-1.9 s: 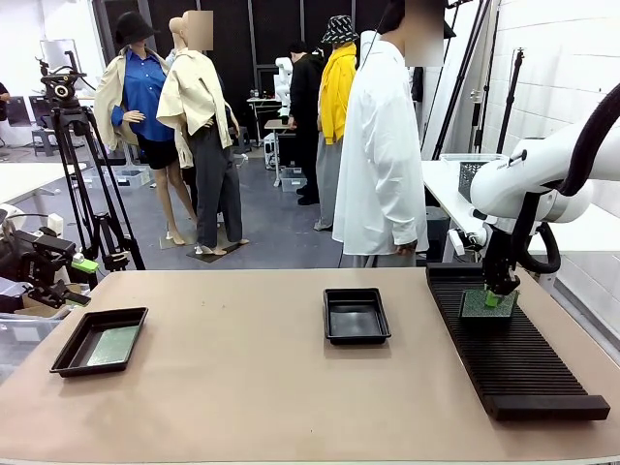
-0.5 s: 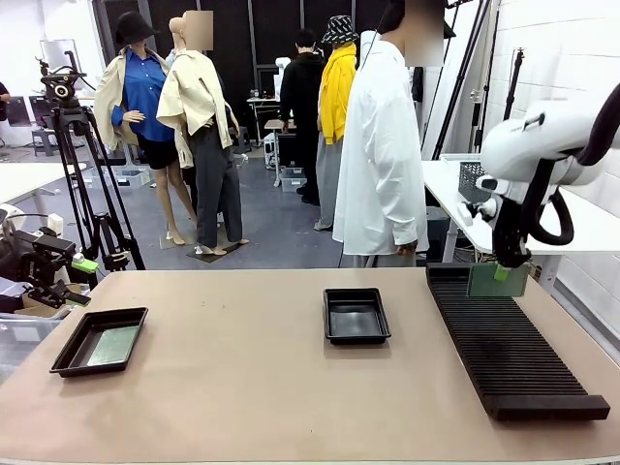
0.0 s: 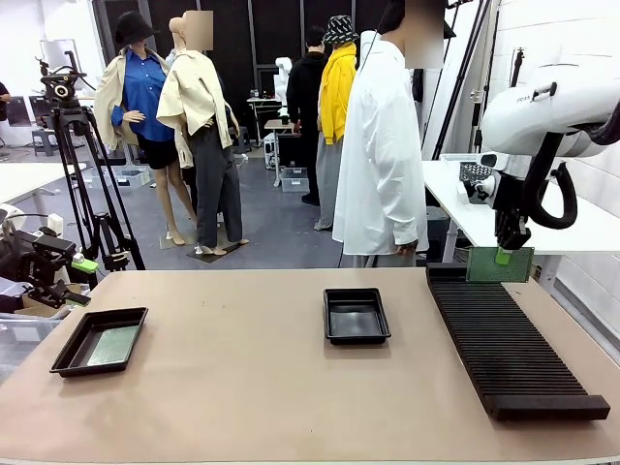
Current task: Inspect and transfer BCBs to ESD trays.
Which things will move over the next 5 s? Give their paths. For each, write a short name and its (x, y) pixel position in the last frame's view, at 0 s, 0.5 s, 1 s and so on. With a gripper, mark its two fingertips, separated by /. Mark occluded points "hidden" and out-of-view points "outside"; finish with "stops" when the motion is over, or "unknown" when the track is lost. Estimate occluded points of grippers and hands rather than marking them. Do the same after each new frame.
green circuit board: (500, 264) (470, 268) (431, 250) (393, 250) (366, 262) (351, 282) (350, 286) (350, 286) (351, 288) (354, 294) (354, 300)
robot's right gripper: (500, 262)/(500, 263) (467, 264)/(467, 264) (432, 248)/(431, 248) (395, 247)/(394, 246) (367, 258)/(367, 257) (352, 280)/(352, 279) (352, 285)/(351, 284) (352, 283)/(351, 283) (353, 285)/(353, 284) (356, 292)/(355, 292) (356, 298)/(355, 297)

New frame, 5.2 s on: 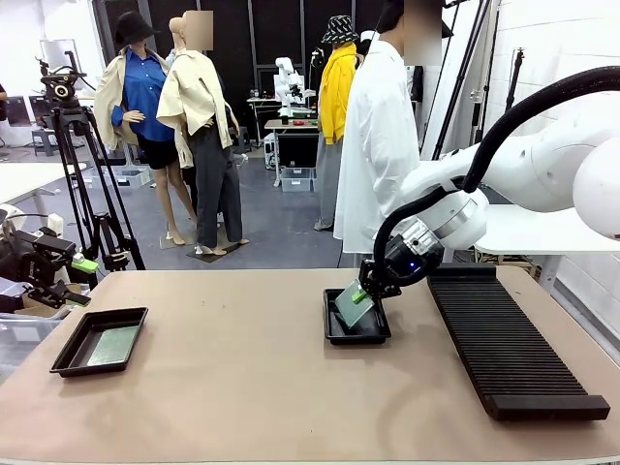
green circuit board: (355, 303) (355, 305) (355, 311) (355, 316) stops
robot's right gripper: (356, 301)/(355, 301) (357, 302)/(354, 299) (365, 299)/(348, 285) (374, 299)/(346, 277) (382, 296)/(352, 274) (383, 296)/(353, 275) (383, 296)/(353, 275) (383, 296)/(353, 275) (383, 296)/(353, 274) (405, 283)/(378, 259) (447, 290)/(423, 262)

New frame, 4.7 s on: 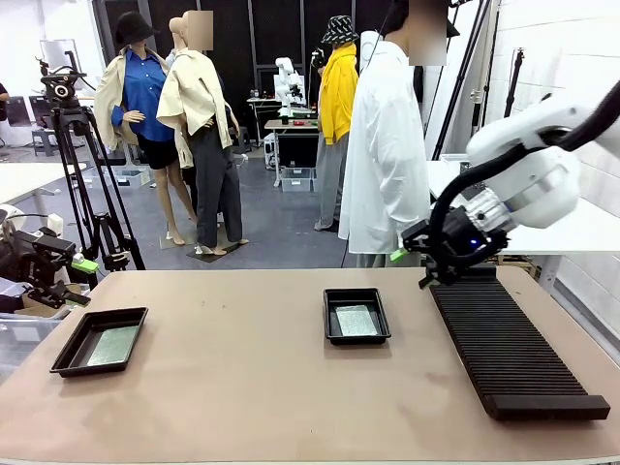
robot's left gripper: (94, 271)/(88, 303) (120, 253)/(110, 285) (170, 234)/(155, 264) (215, 223)/(192, 251) (257, 243)/(226, 263) (288, 256)/(253, 272) (318, 272)/(282, 286) (333, 283)/(298, 295) (343, 296)/(308, 307) (343, 303)/(308, 313) (344, 305)/(309, 315)
robot's right gripper: (421, 287)/(395, 261) (459, 290)/(437, 261) (490, 298)/(475, 265) (500, 300)/(493, 265) (504, 296)/(502, 260) stops

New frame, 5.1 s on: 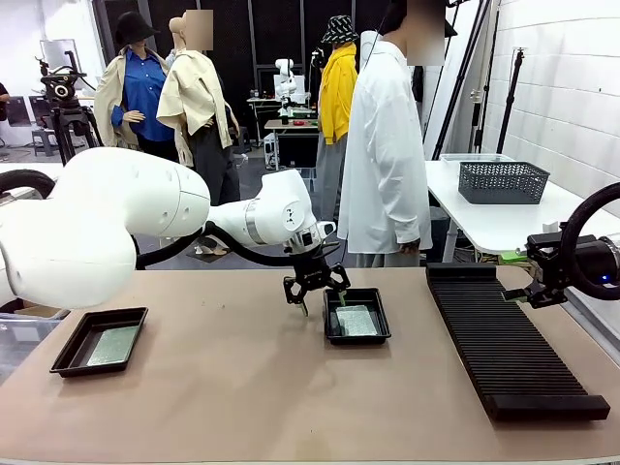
green circuit board: (356, 321) (356, 321) (356, 321) (355, 321) (355, 321) (355, 321) (350, 321) (335, 325) (315, 330) (290, 337) (265, 344)
black plastic tray: (356, 316) (356, 316) (356, 316) (355, 316) (354, 316) (355, 316) (350, 317) (335, 321) (313, 326) (286, 332) (259, 338)
robot's left gripper: (344, 305)/(309, 314) (344, 305)/(309, 314) (345, 306)/(314, 312) (336, 314)/(322, 316) (330, 314)/(329, 314) (330, 314)/(329, 314) (327, 315)/(326, 315) (312, 315)/(311, 315) (287, 321)/(286, 322) (260, 328)/(259, 328) (234, 333)/(232, 333)

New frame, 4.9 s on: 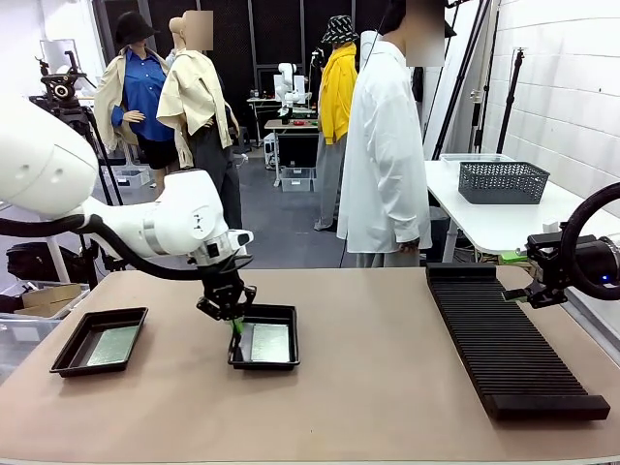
green circuit board: (270, 343) (246, 348) (221, 353) (197, 356) (189, 356) (185, 353) stops
black plastic tray: (264, 337) (239, 342) (213, 347) (189, 350) (180, 350) (176, 348) stops
robot's left gripper: (241, 332)/(240, 332) (212, 338)/(211, 338) (190, 339)/(189, 340) (162, 345)/(161, 345) (155, 345)/(154, 345) (152, 343)/(150, 343) (154, 340)/(150, 341) (172, 329)/(148, 334) (181, 321)/(140, 328) stops

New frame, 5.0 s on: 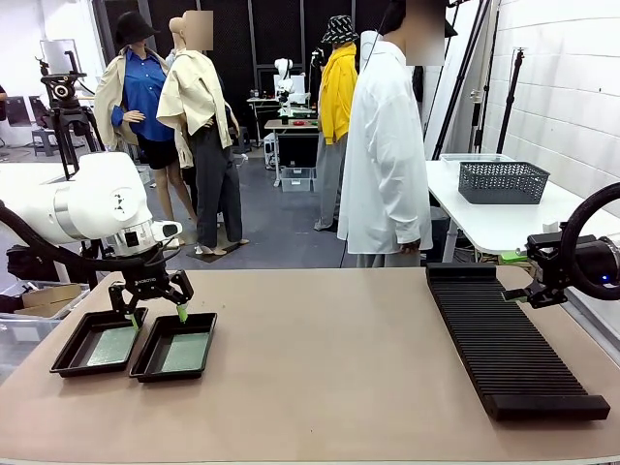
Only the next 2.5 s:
robot's left gripper: (182, 321)/(140, 328) (182, 321)/(140, 328) (182, 320)/(140, 328) (152, 293)/(112, 308) (97, 263)/(75, 295) (57, 241)/(54, 283)

